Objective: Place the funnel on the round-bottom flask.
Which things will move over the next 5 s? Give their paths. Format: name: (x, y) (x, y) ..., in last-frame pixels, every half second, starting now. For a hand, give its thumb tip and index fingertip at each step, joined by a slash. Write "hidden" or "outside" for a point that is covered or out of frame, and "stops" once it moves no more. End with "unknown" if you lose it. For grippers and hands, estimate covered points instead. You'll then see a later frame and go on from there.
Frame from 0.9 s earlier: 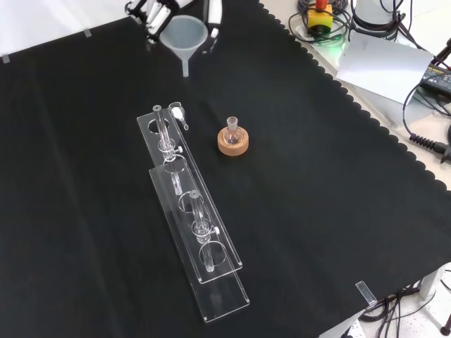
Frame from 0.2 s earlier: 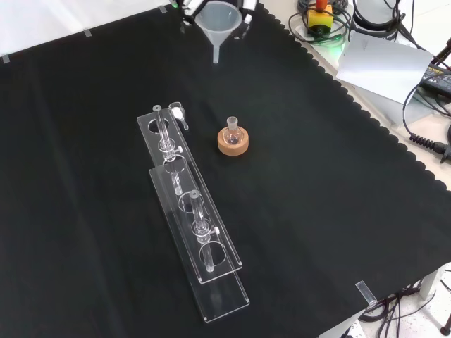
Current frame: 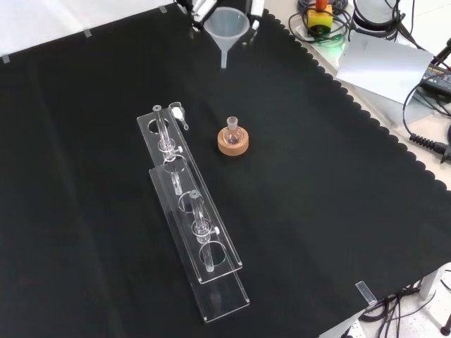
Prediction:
translucent plastic funnel: (226, 30) (230, 51) (232, 67) (234, 78) (233, 84) (233, 87) (233, 89) (233, 92) (232, 95) stops
white five-fingered robot hand: (247, 43)/(192, 35) (249, 62)/(198, 56) (251, 76)/(202, 72) (252, 87)/(204, 84) (251, 93)/(204, 90) (250, 96)/(203, 93) (250, 99)/(204, 96) (251, 101)/(204, 99) (249, 104)/(204, 101) (249, 105)/(204, 103) (248, 106)/(203, 105)

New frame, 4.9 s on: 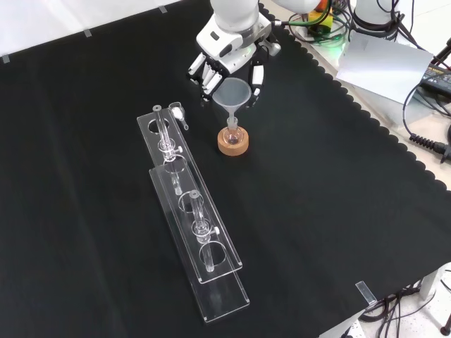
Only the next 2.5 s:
translucent plastic funnel: (232, 97) (231, 99) (230, 102) (229, 106) (228, 109) (228, 109)
white five-fingered robot hand: (248, 106)/(203, 105) (247, 107)/(203, 106) (249, 106)/(202, 105) (250, 106)/(202, 105) (252, 105)/(201, 105) (257, 89)/(203, 83)

